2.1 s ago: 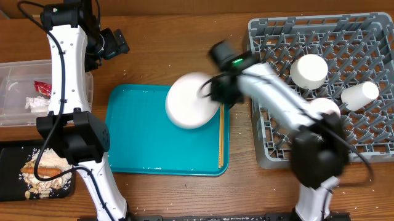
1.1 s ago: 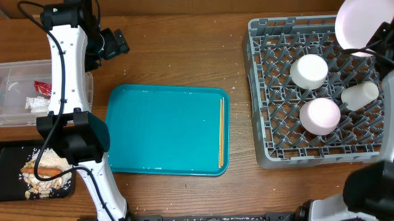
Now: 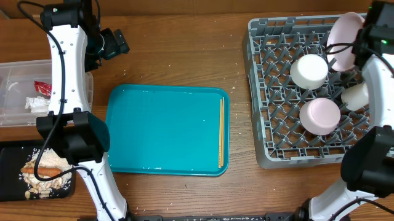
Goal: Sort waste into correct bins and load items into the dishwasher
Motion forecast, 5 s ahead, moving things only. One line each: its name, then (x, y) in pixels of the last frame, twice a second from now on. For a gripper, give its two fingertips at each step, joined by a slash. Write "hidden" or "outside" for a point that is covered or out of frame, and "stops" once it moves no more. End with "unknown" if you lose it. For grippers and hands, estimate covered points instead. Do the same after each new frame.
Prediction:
wooden chopstick: (220, 133) (220, 133) (220, 133) (220, 133) (220, 133) (220, 133) (219, 133) (215, 133) (215, 135) (239, 100) hidden
robot's right gripper: (365, 45)/(388, 49) (292, 50)/(328, 51) (210, 94)/(234, 95) (193, 124)/(217, 124) (198, 127)/(222, 128) (198, 127)/(222, 128) (197, 130)/(220, 130) (212, 129)/(219, 129) (215, 130)/(215, 130) (244, 87)/(244, 87) (280, 57)/(280, 57)

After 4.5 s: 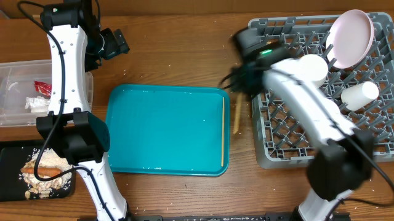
wooden chopstick: (223, 132) (223, 132) (223, 132) (223, 132) (223, 132) (222, 132) (217, 132) (243, 97) hidden hidden hidden
robot's right gripper: (244, 87)/(244, 87) (280, 57)/(280, 57) (268, 62)/(285, 63) (235, 84)/(251, 86) (205, 121)/(222, 122) (208, 129)/(225, 130) (217, 131)/(217, 131) (237, 97)/(237, 97) (282, 58)/(282, 58) (261, 64)/(279, 66) (268, 77)/(290, 82)

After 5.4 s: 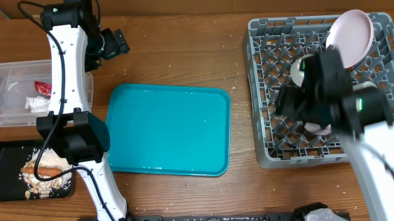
robot's left gripper: (99, 67)/(126, 52) (99, 67)/(126, 52) (99, 67)/(126, 52) (99, 67)/(126, 52) (99, 67)/(126, 52) (99, 67)/(126, 52) (99, 67)/(126, 52) (99, 67)/(126, 52) (104, 73)/(132, 60) (117, 78)/(149, 74) (116, 126)/(147, 122)
robot's right gripper: (276, 105)/(300, 111) (276, 139)/(310, 147) (274, 128)/(307, 134) (280, 116)/(312, 112) (283, 121)/(315, 116) (287, 123)/(319, 124) stops

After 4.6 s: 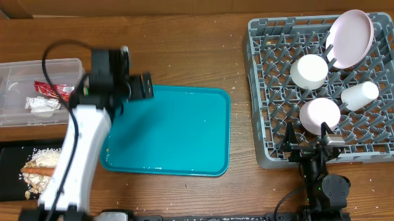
robot's left gripper: (118, 88)/(149, 84) (113, 125)/(144, 121) (111, 130)/(142, 127) (101, 138)/(131, 131) (90, 136)/(121, 127) (81, 139)/(112, 128) (81, 139)/(112, 128) (98, 133)/(130, 127) stops

